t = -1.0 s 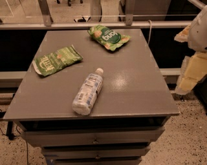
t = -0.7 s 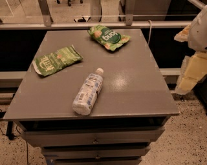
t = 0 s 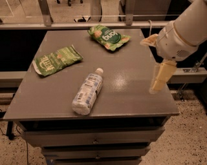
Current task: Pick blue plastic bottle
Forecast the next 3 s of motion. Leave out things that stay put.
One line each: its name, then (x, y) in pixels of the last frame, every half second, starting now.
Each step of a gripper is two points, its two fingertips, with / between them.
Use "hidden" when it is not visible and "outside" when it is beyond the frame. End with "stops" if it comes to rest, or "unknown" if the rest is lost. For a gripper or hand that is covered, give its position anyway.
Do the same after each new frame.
robot gripper: (141, 43)/(152, 92) (112, 43)/(132, 90) (88, 44)/(118, 91) (74, 56)/(110, 97) (67, 67)/(108, 102) (70, 80)/(101, 104) (76, 87)/(95, 101)

